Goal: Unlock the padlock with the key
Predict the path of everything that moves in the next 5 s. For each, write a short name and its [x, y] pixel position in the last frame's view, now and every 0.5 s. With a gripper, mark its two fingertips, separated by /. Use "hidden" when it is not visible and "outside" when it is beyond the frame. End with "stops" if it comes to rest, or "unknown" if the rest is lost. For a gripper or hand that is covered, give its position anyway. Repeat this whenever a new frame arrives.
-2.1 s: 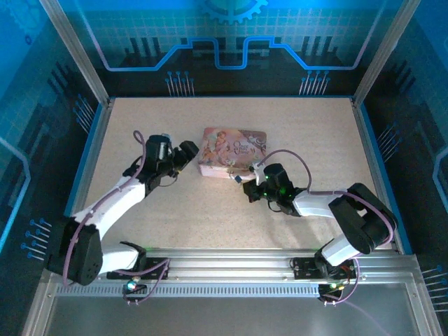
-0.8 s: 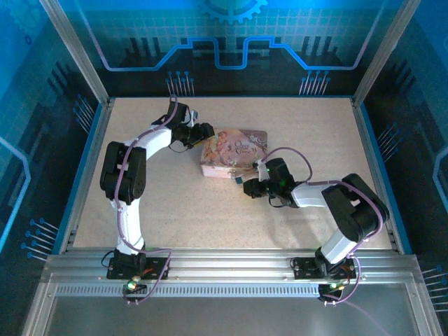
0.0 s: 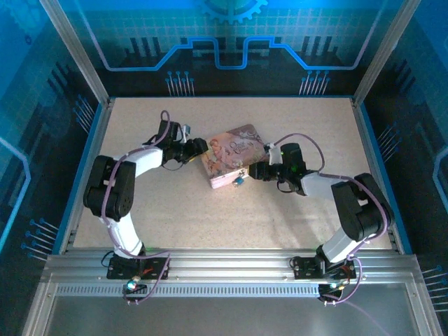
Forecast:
robot's left gripper: [198, 156]/[207, 150] [195, 162]/[206, 155] [182, 153]/[198, 144] [176, 163]/[192, 152] [176, 167]/[191, 155] [176, 166]/[191, 155] [176, 166]/[191, 155] [188, 172]/[201, 161] [202, 177]/[213, 167] stops
robot's right gripper: [248, 169]/[255, 168] [252, 169]/[260, 167] [247, 175]/[254, 173] [241, 177]/[247, 175] [240, 176]/[244, 173] [241, 177]/[243, 175] [240, 180]/[242, 178] stops

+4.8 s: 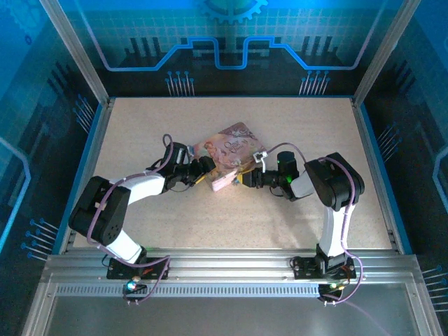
small blue padlock with key: [237, 180] [238, 180] [239, 180] [240, 181] [240, 181] [241, 181] [243, 180] [246, 178] [248, 177] [251, 176] [252, 173]
robot's right gripper: [237, 177]/[240, 176] [239, 177]/[240, 176] [240, 176]/[240, 176] [242, 177]/[242, 177] [242, 177]/[243, 177] [243, 178]/[243, 178] [246, 175]/[246, 175] [248, 174]/[248, 174] [250, 173]/[250, 173] [253, 170]/[253, 170] [255, 168]/[255, 168]

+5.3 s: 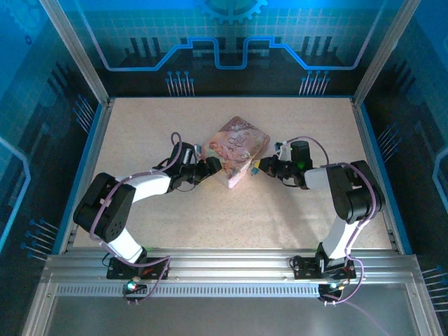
small blue padlock with key: [254, 171] [267, 157] [275, 166] [269, 195] [264, 219] stops
robot's left gripper: [208, 175]/[220, 168] [207, 175]/[220, 167] [186, 162]/[203, 155] [157, 170]/[177, 160] [156, 173]/[176, 162] [156, 175]/[175, 164] [150, 174]/[170, 164] [136, 173]/[160, 164] [137, 171]/[161, 167] [144, 162]/[168, 161] [145, 155]/[168, 155]
robot's right gripper: [257, 165]/[257, 165] [269, 153]/[269, 153] [277, 160]/[277, 160] [271, 199]/[271, 199] [263, 214]/[263, 214] [261, 211]/[265, 212] [283, 176]/[294, 177] [302, 167]/[326, 168] [297, 157]/[320, 156] [288, 158]/[310, 154] [288, 157]/[310, 153]

